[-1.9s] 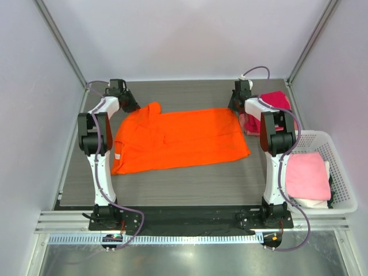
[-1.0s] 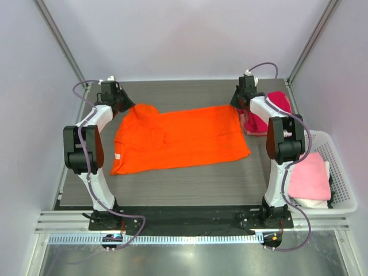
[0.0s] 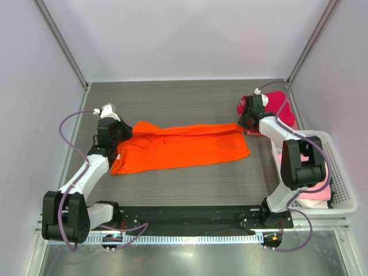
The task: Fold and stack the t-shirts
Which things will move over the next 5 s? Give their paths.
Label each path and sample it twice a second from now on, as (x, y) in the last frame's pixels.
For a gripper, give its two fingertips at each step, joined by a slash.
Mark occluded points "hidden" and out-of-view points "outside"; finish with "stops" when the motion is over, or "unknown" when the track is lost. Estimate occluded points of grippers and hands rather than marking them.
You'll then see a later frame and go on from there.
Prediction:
robot's left gripper: (130, 127)/(130, 127) (128, 142)/(128, 142) (124, 152)/(136, 143) (127, 153)/(137, 143) (120, 156)/(129, 146) (118, 153)/(127, 142) (117, 154)/(126, 143) (118, 152)/(128, 139) (132, 160)/(141, 147) (137, 157)/(145, 145) (130, 151)/(139, 138)
robot's right gripper: (242, 124)/(242, 124) (245, 136)/(247, 137) (211, 128)/(219, 130) (155, 137)/(161, 137) (149, 147)/(153, 147) (161, 166)/(162, 166) (165, 168)/(169, 167) (156, 164)/(161, 161) (155, 167)/(156, 167) (158, 161)/(159, 161) (167, 154)/(173, 155)

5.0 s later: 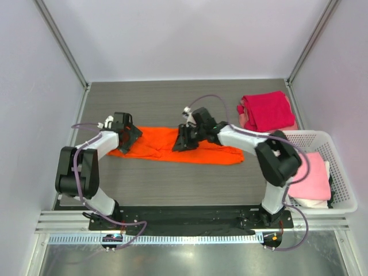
orange t-shirt: (175, 145) (172, 138) (167, 133) (169, 142) (173, 144) (173, 144) (173, 144) (173, 144) (173, 144) (172, 139) (171, 131)
robot's left gripper: (129, 149)/(139, 136) (126, 128)/(135, 117) (131, 114)/(140, 104) (150, 104)/(160, 95) (164, 99)/(175, 89) (150, 86)/(165, 76) (143, 173)/(158, 165) (147, 197)/(156, 190) (154, 195)/(158, 192) (159, 190)/(159, 190) (156, 153)/(156, 153)
robot's right gripper: (173, 150)/(179, 150) (222, 153)/(222, 153) (213, 161)/(213, 161) (173, 192)/(181, 188) (190, 165)/(200, 165) (190, 186)/(199, 186) (190, 191)/(194, 191) (192, 192)/(193, 193) (191, 193)/(192, 193) (191, 191)/(192, 191) (183, 145)/(183, 145)

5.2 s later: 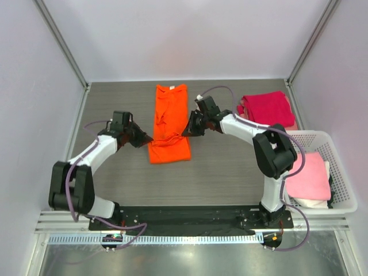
orange t-shirt: (171, 125) (171, 121) (172, 120) (172, 120) (172, 120) (173, 132) (174, 133) (173, 128) (171, 124) stops
robot's left gripper: (152, 139)/(152, 139) (156, 119)/(156, 119) (147, 133)/(157, 122) (149, 153)/(156, 145) (156, 149)/(156, 149) (160, 157)/(160, 157) (157, 147)/(157, 146) (155, 125)/(155, 125) (151, 106)/(154, 102) (145, 116)/(153, 104) (149, 120)/(156, 111)
robot's right gripper: (183, 135)/(183, 135) (186, 118)/(186, 118) (189, 132)/(200, 137) (185, 147)/(191, 150) (189, 152)/(189, 152) (193, 161)/(193, 161) (195, 139)/(195, 139) (192, 119)/(192, 119) (185, 100)/(195, 104) (186, 112)/(198, 117) (180, 111)/(189, 114)

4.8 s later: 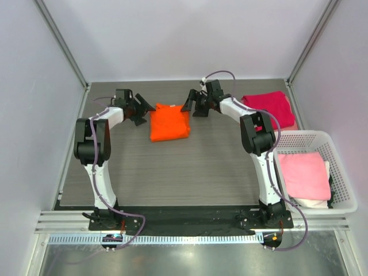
orange t-shirt: (170, 122) (170, 122) (175, 123) (206, 114) (250, 106) (263, 110) (270, 112) stops
robot's left gripper: (147, 120)/(155, 110) (154, 117)/(159, 110) (165, 110)/(165, 110) (195, 105)/(195, 105) (252, 93)/(252, 93) (257, 101)/(258, 100) (230, 97)/(245, 92) (209, 89)/(228, 86) (168, 129)/(188, 127) (150, 152)/(169, 154) (144, 156)/(163, 158)
robot's right gripper: (181, 112)/(192, 116) (183, 113)/(184, 114) (185, 111)/(186, 112) (217, 96)/(217, 96) (279, 89)/(279, 90) (287, 95)/(287, 95) (281, 77)/(290, 88) (260, 83)/(275, 91) (217, 130)/(235, 130) (221, 152)/(240, 153) (220, 151)/(238, 152)

